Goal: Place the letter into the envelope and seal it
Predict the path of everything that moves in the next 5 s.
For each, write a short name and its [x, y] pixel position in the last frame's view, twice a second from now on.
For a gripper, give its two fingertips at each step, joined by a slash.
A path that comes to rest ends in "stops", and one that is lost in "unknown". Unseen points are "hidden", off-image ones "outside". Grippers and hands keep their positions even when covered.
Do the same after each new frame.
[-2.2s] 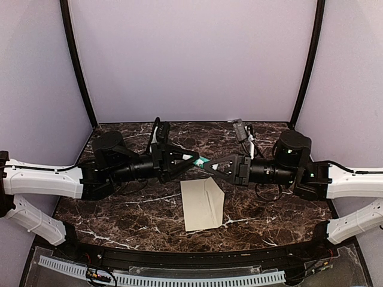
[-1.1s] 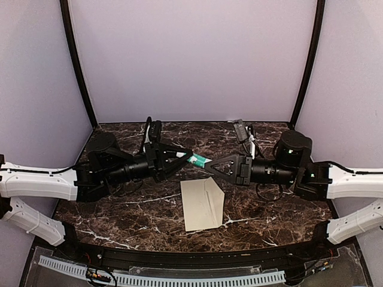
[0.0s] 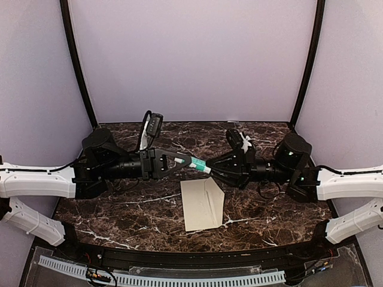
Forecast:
green and white glue stick: [193, 163] [187, 164] [187, 165] [187, 166] [187, 167] [186, 169] [186, 170] [186, 172] [178, 167] [182, 169] [187, 168]
robot's left gripper: [191, 160]/[191, 161] [183, 162]/[183, 159] [184, 163]/[183, 159] [184, 165]/[184, 161] [185, 166]/[184, 163] [185, 167]/[184, 165] [183, 169]/[183, 170] [183, 168]/[182, 169] [175, 166]/[175, 164] [180, 169]/[179, 165] [185, 167]/[184, 163]
robot's right gripper: [207, 163]/[205, 169] [213, 163]/[214, 163] [202, 178]/[207, 171] [200, 174]/[202, 170] [198, 172]/[199, 170] [199, 170]/[199, 170] [198, 171]/[197, 174] [194, 164]/[194, 172] [199, 166]/[202, 168] [197, 178]/[201, 171] [195, 177]/[198, 172]

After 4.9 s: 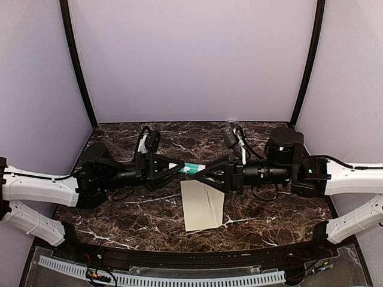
green and white glue stick: [187, 168] [187, 169] [187, 169] [186, 169] [183, 171] [181, 166] [178, 162] [179, 162] stops
robot's left gripper: [185, 168]/[183, 164] [185, 168]/[184, 164] [185, 168]/[184, 165] [185, 168]/[183, 166] [182, 171]/[181, 172] [183, 171]/[183, 172] [176, 161]/[175, 158] [177, 162]/[175, 158] stops
robot's right gripper: [195, 177]/[198, 171] [196, 175]/[199, 170] [200, 171]/[201, 169] [199, 169]/[200, 170] [197, 171]/[197, 175] [196, 166]/[198, 176] [210, 165]/[212, 163] [195, 174]/[198, 168] [193, 171]/[195, 167] [193, 168]/[194, 165] [193, 164]/[193, 164]

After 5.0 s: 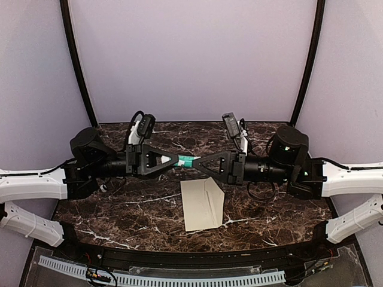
green and white glue stick: [181, 161] [180, 170] [180, 176] [178, 172] [175, 166] [176, 167] [176, 169] [176, 170] [176, 180] [173, 171] [174, 169]
robot's left gripper: [180, 161]/[178, 160] [178, 168]/[176, 169] [179, 176]/[178, 179] [169, 163]/[169, 162] [174, 165]/[172, 162] [175, 167]/[173, 164] [175, 168]/[173, 165] [175, 169]/[173, 169] [173, 178]/[173, 181] [170, 167]/[170, 168] [171, 169]/[171, 170]
robot's right gripper: [193, 164]/[193, 164] [192, 169]/[193, 172] [195, 177]/[195, 182] [212, 159]/[211, 164] [197, 170]/[200, 162] [191, 170]/[193, 165] [189, 171]/[190, 168] [190, 171]/[191, 171] [189, 180]/[190, 183] [189, 178]/[193, 185] [187, 171]/[190, 177]

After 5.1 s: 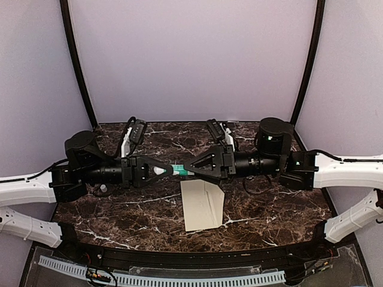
green and white glue stick: [175, 170] [177, 171] [179, 173] [179, 172] [182, 169] [183, 169] [184, 170] [185, 171] [187, 169] [208, 173] [222, 188]
robot's left gripper: [173, 169]/[172, 170] [175, 170]/[174, 171] [177, 172]/[176, 173] [177, 170]/[176, 172] [176, 168]/[175, 169] [175, 169]/[175, 169] [176, 170]/[176, 170] [178, 171]/[178, 171] [178, 169]/[178, 168] [164, 167]/[173, 164] [177, 173]/[187, 174]
robot's right gripper: [184, 167]/[187, 172] [179, 173]/[181, 176] [178, 173]/[180, 176] [178, 172]/[179, 174] [183, 168]/[184, 170] [183, 169]/[184, 171] [181, 170]/[184, 173] [180, 171]/[182, 174] [182, 169]/[183, 171] [204, 173]/[207, 174] [219, 188]/[224, 187]

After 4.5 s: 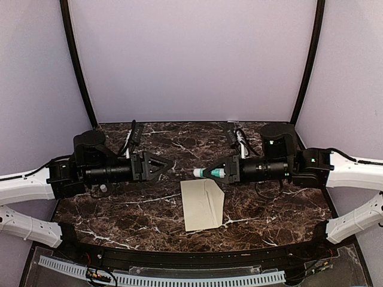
green and white glue stick: [209, 173] [223, 190] hidden hidden hidden hidden hidden hidden hidden hidden hidden
robot's left gripper: [164, 167]/[173, 164] [177, 173]/[187, 174] [186, 190]/[191, 192] [193, 193]/[196, 194] [193, 198]/[194, 198] stops
robot's right gripper: [204, 173]/[207, 174] [219, 188]/[224, 187] [213, 200]/[218, 199] [205, 207]/[211, 206] [205, 208]/[210, 208] [203, 207]/[208, 206] [203, 207]/[208, 207] [203, 204]/[208, 204] [202, 200]/[207, 200] stops

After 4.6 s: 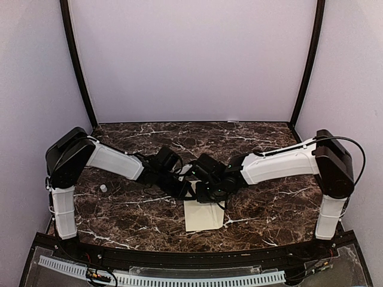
robot's left gripper: [195, 198]/[196, 199] [195, 199]/[196, 199] [196, 200]/[197, 200] [197, 200]/[197, 201] [192, 185]/[196, 187] [183, 194]/[190, 196] [189, 198]/[192, 200] [194, 202]/[195, 203] stops
robot's right gripper: [202, 197]/[207, 197] [202, 202]/[207, 202] [202, 208]/[208, 208] [203, 212]/[209, 211] [212, 200]/[217, 200] [209, 203]/[214, 203] [204, 204]/[209, 203] [203, 205]/[208, 204] [201, 209]/[205, 208] [197, 216]/[202, 216] [201, 209]/[206, 209]

